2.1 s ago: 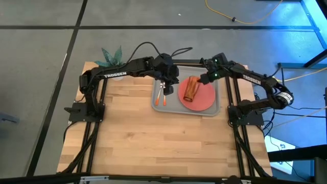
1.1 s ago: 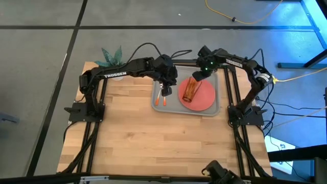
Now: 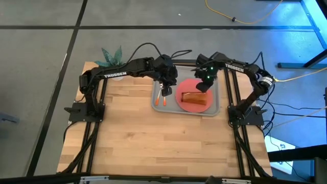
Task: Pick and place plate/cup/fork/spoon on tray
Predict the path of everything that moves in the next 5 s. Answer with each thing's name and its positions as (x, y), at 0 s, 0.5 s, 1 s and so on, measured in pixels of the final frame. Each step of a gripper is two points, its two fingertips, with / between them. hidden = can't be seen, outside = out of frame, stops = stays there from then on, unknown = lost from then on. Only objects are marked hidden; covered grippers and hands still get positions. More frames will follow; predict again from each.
amber plastic cup: (195, 98) (195, 98) (194, 99) (194, 100) (195, 99) (195, 99) (195, 99) (194, 99) (194, 99) (194, 95) (196, 89)
robot's right gripper: (203, 93)/(203, 93) (209, 87)/(209, 87) (226, 95)/(227, 95) (226, 98)/(227, 98) (210, 103)/(212, 103) (207, 104)/(208, 104) (206, 101)/(207, 102) (206, 99)/(207, 100) (204, 99)/(206, 99) (202, 98)/(203, 98) (200, 96)/(200, 96)

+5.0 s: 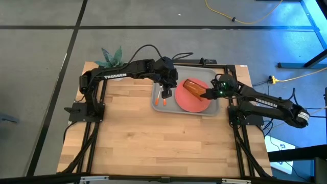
amber plastic cup: (196, 89) (212, 83) (219, 76) (217, 77) (216, 78) (216, 79) (211, 80) (205, 83) (207, 97) (224, 130) (224, 133)
robot's left gripper: (176, 85)/(176, 87) (176, 85)/(176, 87) (177, 87)/(176, 88) (177, 89)/(177, 90) (176, 89)/(176, 90) (177, 88)/(177, 90) (177, 89)/(177, 90) (175, 89)/(174, 91) (171, 84)/(170, 86) stops
robot's right gripper: (200, 96)/(200, 96) (216, 91)/(216, 91) (219, 82)/(219, 82) (216, 81)/(217, 81) (216, 81)/(216, 81) (215, 82)/(215, 82) (211, 80)/(212, 80) (205, 75)/(205, 75) (207, 105)/(208, 104) (223, 137)/(223, 137) (225, 141)/(225, 141)

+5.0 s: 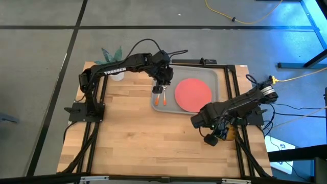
robot's left gripper: (170, 83)/(170, 85) (170, 83)/(170, 85) (170, 83)/(170, 85) (170, 83)/(170, 85) (174, 90)/(174, 92) (178, 92)/(177, 94) (178, 92)/(177, 93) (178, 92)/(177, 93) stops
robot's right gripper: (225, 141)/(225, 141) (224, 141)/(224, 140) (219, 141)/(220, 139) (223, 140)/(224, 138) (216, 126)/(217, 125) (220, 132)/(221, 130) (223, 129)/(225, 126) (227, 126)/(229, 123) (226, 127)/(227, 125) (224, 126)/(225, 123) (225, 129)/(225, 127)

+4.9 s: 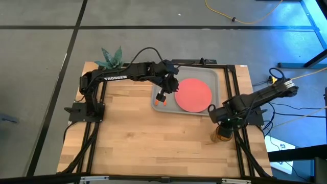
amber plastic cup: (222, 134) (219, 126) (210, 107) (207, 79) (211, 73) stops
robot's left gripper: (178, 89)/(178, 91) (178, 89)/(177, 91) (173, 87)/(172, 89) (164, 88)/(163, 89) (164, 88)/(164, 89) (164, 84)/(163, 86) (164, 83)/(163, 84) (164, 82)/(163, 84) (161, 79)/(161, 80) (158, 80)/(158, 80) (159, 85)/(159, 85)
robot's right gripper: (224, 129)/(225, 127) (224, 125)/(224, 125) (215, 103)/(215, 103) (212, 77)/(212, 77) (218, 70)/(218, 70) (219, 70)/(219, 70) (217, 70)/(218, 70) (218, 67)/(220, 67) (220, 60)/(222, 59) (220, 74)/(220, 74) (220, 88)/(220, 88)

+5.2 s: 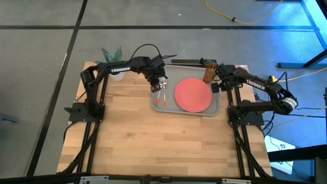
amber plastic cup: (212, 73) (212, 73) (211, 73) (205, 73) (202, 73) (202, 73) (202, 73) (201, 73) (199, 73) (197, 76) (196, 81)
pink plate: (193, 95) (193, 95) (193, 95) (187, 95) (183, 96) (183, 96) (183, 96) (183, 96) (182, 97) (180, 100) (179, 105)
gray tray: (185, 90) (185, 90) (185, 90) (180, 91) (177, 91) (177, 91) (177, 91) (176, 91) (175, 92) (173, 95) (171, 100)
orange-handled fork: (159, 94) (159, 94) (158, 94) (153, 94) (150, 95) (150, 95) (150, 95) (149, 95) (148, 98) (146, 101) (144, 106)
orange-handled spoon: (165, 94) (165, 94) (164, 94) (158, 94) (155, 94) (155, 94) (155, 94) (154, 95) (153, 98) (151, 101) (150, 106)
robot's left gripper: (158, 84)/(158, 84) (159, 87)/(159, 87) (158, 87)/(158, 87) (158, 85)/(158, 85) (155, 79)/(155, 79) (150, 80)/(150, 80) (148, 91)/(148, 91) (146, 94)/(146, 94) (145, 99)/(145, 99) (143, 102)/(143, 102) (140, 108)/(140, 108)
robot's right gripper: (223, 90)/(224, 90) (222, 89)/(222, 89) (219, 90)/(219, 90) (214, 89)/(214, 89) (211, 90)/(211, 90) (209, 94)/(209, 94) (204, 103)/(204, 103) (204, 104)/(204, 104) (203, 110)/(203, 109) (199, 116)/(199, 116) (198, 122)/(198, 122)

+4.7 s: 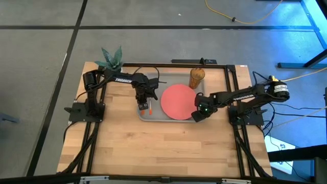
amber plastic cup: (197, 78) (196, 83) (196, 85) stops
pink plate: (179, 102) (179, 107) (179, 109) (179, 111) (177, 111) (173, 110) stops
gray tray: (172, 97) (171, 103) (171, 104) stops
orange-handled fork: (145, 103) (144, 108) (144, 109) stops
orange-handled spoon: (150, 103) (149, 108) (149, 110) stops
robot's left gripper: (141, 105)/(141, 105) (140, 111)/(140, 111) (140, 114)/(140, 114) (141, 108)/(141, 108) (142, 105)/(142, 105) (141, 105)/(141, 105) (140, 99)/(140, 99) (129, 88)/(129, 88) (115, 74)/(115, 74) (108, 67)/(108, 67) (109, 65)/(109, 65)
robot's right gripper: (199, 119)/(199, 119) (198, 125)/(199, 125) (199, 129)/(199, 129) (201, 124)/(201, 124) (200, 119)/(200, 119) (192, 115)/(192, 115) (194, 112)/(194, 111) (192, 91)/(192, 91) (212, 75)/(212, 75) (229, 75)/(229, 75) (218, 74)/(218, 74)

